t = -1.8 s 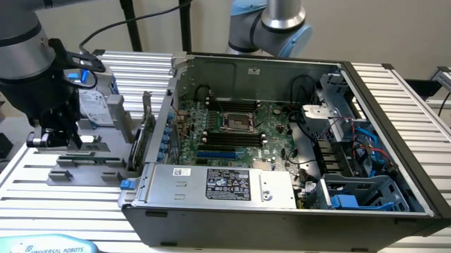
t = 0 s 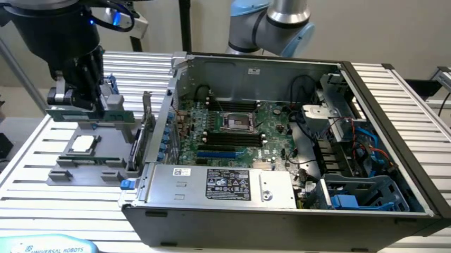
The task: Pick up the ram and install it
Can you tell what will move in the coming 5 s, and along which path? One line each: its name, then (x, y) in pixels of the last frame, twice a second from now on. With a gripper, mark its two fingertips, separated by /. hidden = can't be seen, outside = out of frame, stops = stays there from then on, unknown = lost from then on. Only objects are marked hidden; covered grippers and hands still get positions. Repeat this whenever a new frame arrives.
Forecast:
green RAM stick: (91, 116) (102, 110) (115, 107) (129, 105) (144, 105) (158, 105) (172, 105) (187, 105) (201, 106) (213, 106) (220, 104)
gripper: (98, 115)/(98, 116) (110, 109)/(110, 110) (122, 105)/(122, 106) (136, 104)/(136, 105) (150, 104)/(150, 105) (165, 104)/(164, 105) (179, 104)/(179, 105) (193, 104)/(193, 106) (207, 105)/(207, 106) (220, 105)/(220, 106) (227, 103)/(228, 104)

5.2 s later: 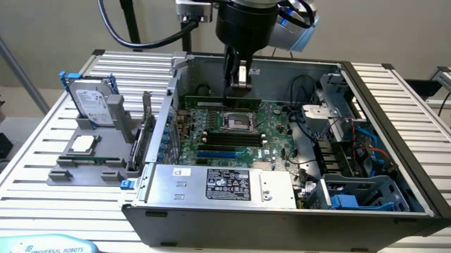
green RAM stick: (222, 103) (225, 100) (227, 98) (229, 97) (233, 97) (234, 98) (235, 98) (236, 99) (237, 99) (237, 101) (237, 103)
gripper: (228, 102)/(228, 103) (230, 100)/(230, 101) (231, 97)/(231, 98) (232, 95)/(233, 96) (236, 96)/(237, 97) (239, 98)/(239, 99) (241, 98)/(241, 99) (241, 98)/(241, 99) (241, 98)/(241, 99) (241, 99)/(241, 101) (240, 103)/(240, 104)

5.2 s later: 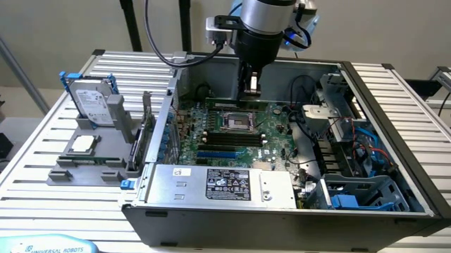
green RAM stick: (237, 104) (236, 108) (236, 111) (236, 114) (236, 117) (236, 120) (236, 123) (236, 126) (236, 129) (236, 131) (236, 133)
gripper: (240, 104)/(240, 105) (240, 107)/(240, 108) (240, 111)/(240, 112) (240, 114)/(240, 115) (240, 117)/(240, 118) (240, 119)/(240, 120) (240, 122)/(240, 123) (240, 125)/(240, 126) (240, 128)/(240, 129) (239, 131)/(239, 132) (239, 133)/(239, 134)

